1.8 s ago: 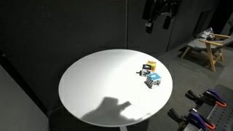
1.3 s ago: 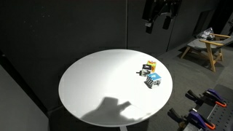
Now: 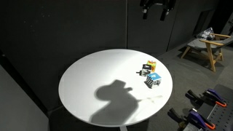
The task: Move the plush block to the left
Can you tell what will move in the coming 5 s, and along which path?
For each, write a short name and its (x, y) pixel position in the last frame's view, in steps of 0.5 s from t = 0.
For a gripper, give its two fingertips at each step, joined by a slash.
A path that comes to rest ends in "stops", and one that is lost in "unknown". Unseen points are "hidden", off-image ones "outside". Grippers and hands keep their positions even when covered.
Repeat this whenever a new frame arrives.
gripper: (163, 21)/(146, 20) (159, 20)/(143, 17) (157, 23)/(143, 20) (158, 31)/(144, 29) (158, 34)/(146, 34) (159, 35)/(146, 34) (157, 37)/(145, 37) (158, 45)/(146, 45) (162, 54)/(151, 56) (161, 64)/(150, 67) (157, 70)/(147, 73)

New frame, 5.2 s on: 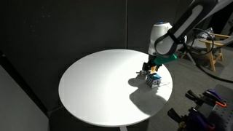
plush block with blue top: (154, 80) (154, 80) (154, 80) (154, 80) (154, 80) (155, 80) (153, 78) (151, 73) (148, 70) (145, 71) (142, 71)
gripper: (156, 71)/(146, 74) (157, 72)/(147, 75) (158, 73)/(148, 76) (159, 73)/(149, 76) (160, 74)/(150, 77) (158, 75)/(151, 77) (155, 75)/(153, 76) (153, 69)/(152, 69) (150, 64)/(148, 64) (145, 64)/(144, 64) (142, 65)/(140, 65)

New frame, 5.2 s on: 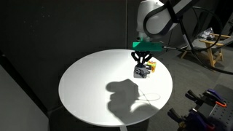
plush block with blue top: (140, 72) (139, 73) (138, 75) (137, 77) (135, 85) (136, 95) (136, 101) (136, 102) stops
gripper: (142, 66)/(140, 66) (142, 66)/(140, 66) (141, 68)/(139, 68) (139, 71)/(137, 71) (137, 79)/(135, 78) (137, 88)/(135, 88) (137, 95)/(135, 95) (140, 97)/(133, 97) (144, 95)/(129, 95) (147, 90)/(133, 94) (152, 84)/(139, 90)

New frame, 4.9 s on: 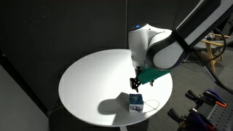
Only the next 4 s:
gripper: (151, 85)/(138, 91) (154, 78)/(142, 85) (157, 73)/(145, 80) (164, 69)/(153, 76) (173, 64)/(160, 71) (183, 59)/(169, 66) (190, 55)/(175, 61) (194, 51)/(178, 56) (195, 51)/(179, 54)

